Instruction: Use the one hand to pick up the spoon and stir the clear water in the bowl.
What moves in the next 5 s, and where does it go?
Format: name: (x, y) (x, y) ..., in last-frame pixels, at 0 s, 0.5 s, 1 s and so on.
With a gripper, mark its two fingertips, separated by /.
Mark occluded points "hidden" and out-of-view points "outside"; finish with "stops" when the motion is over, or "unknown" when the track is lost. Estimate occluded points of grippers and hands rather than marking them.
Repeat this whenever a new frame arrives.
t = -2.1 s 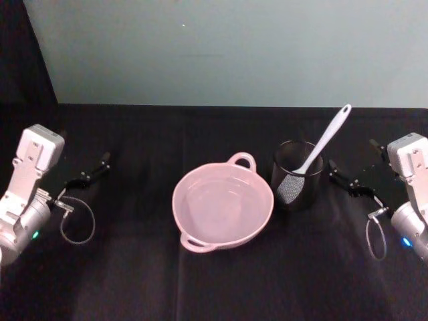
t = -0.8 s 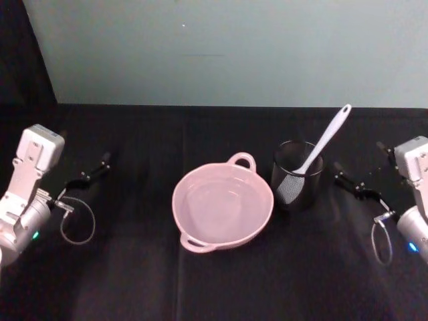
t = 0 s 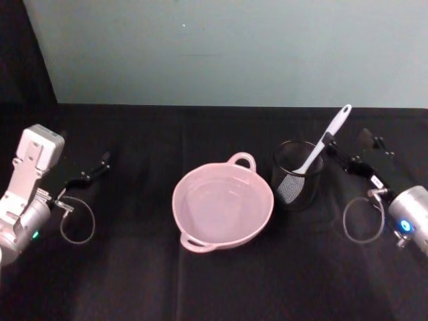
white spatula spoon: (312, 157) (312, 157) (312, 157) (313, 151) (317, 128) (320, 103) (320, 100) (298, 109) (245, 133) (214, 165) (213, 161)
robot's right gripper: (325, 137)/(360, 133) (322, 115)/(347, 120) (329, 114)/(340, 117) (332, 114)/(336, 115) (332, 84)/(336, 84) (326, 55)/(332, 53) (326, 55)/(331, 53) (320, 56)/(326, 54) (239, 95)/(244, 92) (204, 137)/(208, 134) (205, 122)/(210, 119)

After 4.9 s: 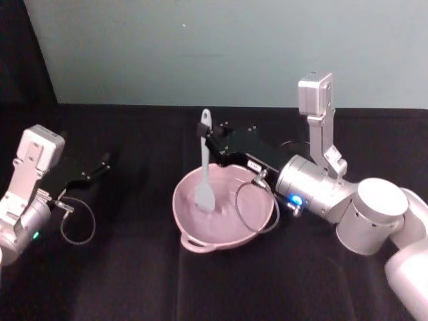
white spatula spoon: (205, 165) (237, 149) (240, 159) (208, 167) (212, 152) (234, 153) (215, 167) (194, 168) (216, 154) (232, 155) (207, 171)
robot's right gripper: (200, 127)/(204, 124) (242, 109)/(246, 107) (239, 124)/(243, 121) (197, 131)/(202, 128) (211, 112)/(216, 110) (243, 110)/(248, 107) (209, 136)/(213, 132) (179, 131)/(183, 128) (213, 113)/(218, 111) (230, 116)/(234, 113) (191, 140)/(195, 136)

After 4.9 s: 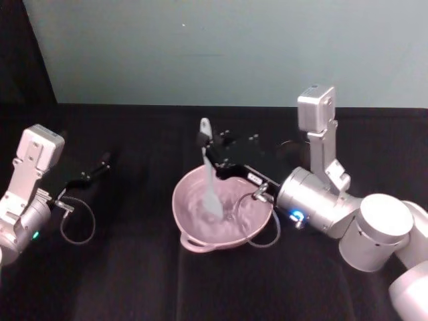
white spatula spoon: (210, 173) (197, 165) (230, 149) (237, 156) (221, 158) (201, 157) (239, 149) (228, 154) (206, 162) (215, 155) (239, 148)
robot's right gripper: (199, 138)/(203, 134) (183, 131)/(187, 127) (229, 108)/(233, 106) (237, 117)/(241, 115) (191, 133)/(196, 130) (197, 118)/(201, 116) (240, 108)/(245, 106) (232, 125)/(236, 122) (190, 135)/(194, 131) (206, 117)/(210, 114) (243, 105)/(247, 103)

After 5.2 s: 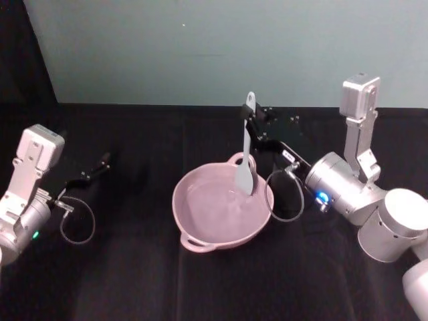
white spatula spoon: (247, 148) (212, 166) (201, 162) (206, 159) (209, 164) (217, 154) (235, 120) (257, 92) (293, 92) (306, 116) (308, 135)
robot's right gripper: (243, 110)/(248, 108) (199, 135)/(204, 131) (185, 126)/(190, 123) (230, 111)/(235, 108) (233, 118)/(238, 115) (191, 132)/(196, 129) (204, 94)/(209, 90) (259, 43)/(264, 39) (293, 49)/(299, 46) (314, 72)/(320, 70) (315, 97)/(320, 97)

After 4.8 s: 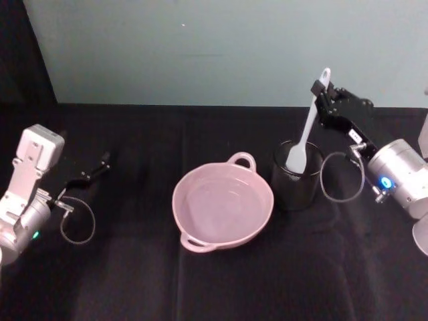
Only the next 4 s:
white spatula spoon: (308, 129) (308, 144) (306, 148) (310, 153) stops
robot's right gripper: (315, 87)/(320, 86) (320, 102)/(324, 102) (321, 107)/(325, 107) (322, 111)/(335, 114) (329, 115)/(355, 120) (337, 141)/(373, 137) (344, 148)/(384, 135) stops

